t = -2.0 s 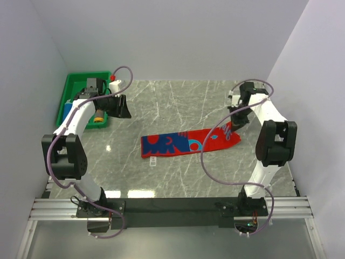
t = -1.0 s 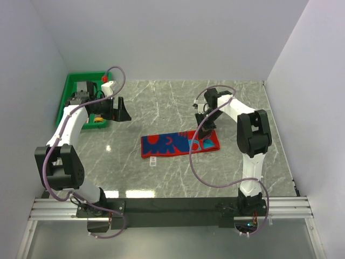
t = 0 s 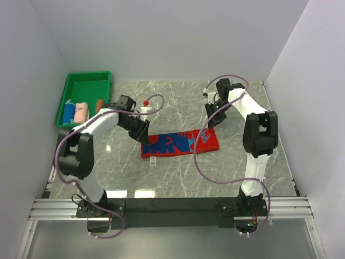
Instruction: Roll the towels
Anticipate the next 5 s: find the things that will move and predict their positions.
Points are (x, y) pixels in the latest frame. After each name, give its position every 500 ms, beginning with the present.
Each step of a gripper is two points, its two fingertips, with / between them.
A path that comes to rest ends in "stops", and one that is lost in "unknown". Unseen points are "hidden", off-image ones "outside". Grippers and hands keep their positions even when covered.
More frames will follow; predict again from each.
red and blue patterned towel: (181, 143) (175, 145) (173, 146) (175, 145) (172, 141) (168, 135) stops
robot's left gripper: (147, 142)/(149, 144) (149, 142)/(149, 142) (144, 119)/(146, 120) (151, 137)/(152, 137) (150, 121)/(152, 122) (145, 113)/(148, 114) (148, 119)/(150, 120) (156, 120)/(158, 121) (145, 108)/(150, 114) (155, 161)/(155, 170) (165, 164)/(164, 173)
robot's right gripper: (209, 128)/(209, 128) (207, 146)/(208, 146) (196, 151)/(199, 150) (200, 158)/(202, 157) (192, 165)/(195, 165) (184, 136)/(187, 135) (182, 151)/(184, 151) (177, 161)/(181, 160) (181, 143)/(183, 142) (169, 153)/(170, 153) (169, 157)/(169, 157)

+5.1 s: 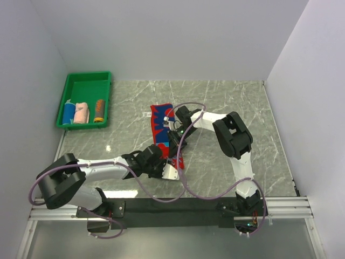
red and blue patterned towel: (167, 137) (167, 143) (167, 145) (166, 142) (167, 146) (167, 146) (167, 146) (167, 144) stops
robot's left gripper: (165, 168)/(164, 173) (162, 178)/(162, 178) (162, 169)/(162, 169) (160, 161)/(160, 161) (159, 170)/(159, 180) (164, 171)/(162, 184) (166, 179)/(166, 179) (168, 171)/(168, 171) (164, 164)/(164, 164) (164, 166)/(164, 166) (164, 160)/(164, 160)
robot's right gripper: (169, 157)/(169, 157) (171, 159)/(171, 159) (170, 159)/(170, 159) (170, 160)/(171, 160) (169, 153)/(171, 152) (168, 162)/(169, 162) (168, 166)/(169, 166) (168, 167)/(169, 166) (168, 165)/(169, 164) (168, 155)/(169, 155) (168, 156)/(169, 156)

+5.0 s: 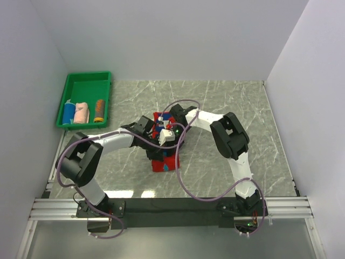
red and blue patterned towel: (166, 142) (167, 140) (168, 139) (168, 139) (168, 139) (162, 138) (156, 137) (156, 139) (156, 142) stops
robot's left gripper: (163, 160)/(163, 160) (165, 158)/(165, 158) (167, 157)/(167, 157) (167, 157)/(168, 157) (167, 157)/(167, 157) (158, 156)/(159, 156) (145, 147)/(148, 147) (126, 136)/(132, 146) (149, 161)/(147, 176) (152, 167)/(152, 168) (151, 168)/(151, 169)
robot's right gripper: (168, 156)/(169, 156) (177, 147)/(183, 147) (194, 134)/(197, 133) (185, 150)/(187, 147) (172, 157)/(173, 154) (165, 157)/(166, 156) (158, 156)/(159, 155) (157, 160)/(158, 159) (158, 166)/(159, 166) (161, 167)/(161, 167) (190, 116)/(196, 114)

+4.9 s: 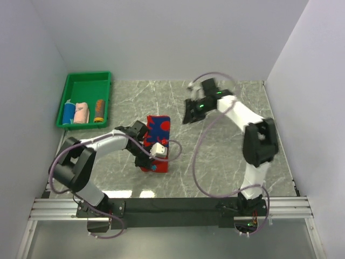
red and blue patterned towel: (156, 144) (156, 144) (153, 146) (151, 147) (151, 150) (151, 152) (149, 150) (149, 149) (149, 149) (151, 146) (152, 144)
robot's left gripper: (151, 168)/(151, 169) (153, 169)/(153, 169) (152, 171)/(152, 171) (150, 170)/(150, 170) (145, 165)/(147, 166) (127, 135)/(129, 137) (119, 152)/(122, 160) (146, 166)/(143, 177) (146, 165)/(145, 173) (145, 165)/(145, 168) (144, 164)/(143, 166)
robot's right gripper: (183, 123)/(189, 122) (193, 99)/(204, 86) (165, 170)/(164, 161) (156, 176)/(156, 167) (153, 171)/(153, 171) (154, 176)/(154, 176) (151, 173)/(151, 173) (151, 171)/(151, 171) (151, 169)/(151, 169) (154, 161)/(157, 162) (170, 140)/(174, 139)

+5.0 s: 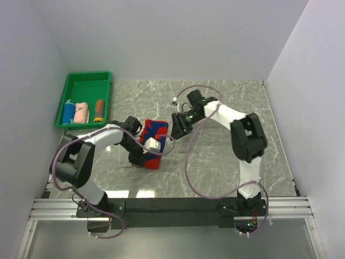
red and blue patterned towel: (153, 144) (150, 144) (147, 145) (145, 146) (144, 146) (145, 151) stops
robot's left gripper: (144, 164)/(143, 166) (144, 163)/(144, 164) (142, 164)/(143, 164) (141, 164)/(141, 164) (138, 162)/(139, 161) (115, 121)/(118, 126) (100, 98)/(110, 112) (125, 126)/(131, 145) (142, 165)/(140, 178) (145, 169)/(145, 170) (143, 166)/(143, 167)
robot's right gripper: (170, 140)/(174, 139) (183, 140)/(187, 137) (163, 164)/(167, 151) (148, 171)/(150, 160) (146, 165)/(146, 165) (150, 170)/(150, 170) (152, 170)/(152, 170) (152, 169)/(152, 169) (153, 172)/(153, 172) (154, 171)/(155, 171) (173, 143)/(178, 142)

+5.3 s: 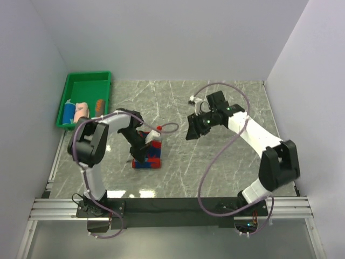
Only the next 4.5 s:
red and blue patterned towel: (147, 151) (145, 150) (144, 152) (144, 154) (146, 161) (147, 162) (147, 160) (146, 160) (145, 157) (144, 157)
robot's left gripper: (144, 163)/(144, 164) (142, 162)/(142, 162) (140, 163)/(140, 163) (128, 140)/(130, 144) (119, 151)/(121, 163) (138, 163)/(135, 177) (142, 170)/(142, 171) (142, 167)/(142, 168) (141, 162)/(141, 163) (142, 162)/(142, 162)
robot's right gripper: (186, 139)/(191, 135) (163, 163)/(166, 152) (151, 162)/(151, 162) (153, 166)/(153, 166) (153, 171)/(153, 171) (154, 174)/(154, 174) (156, 171)/(157, 171) (168, 150)/(171, 149) (188, 133)/(192, 130) (157, 165)/(160, 149)

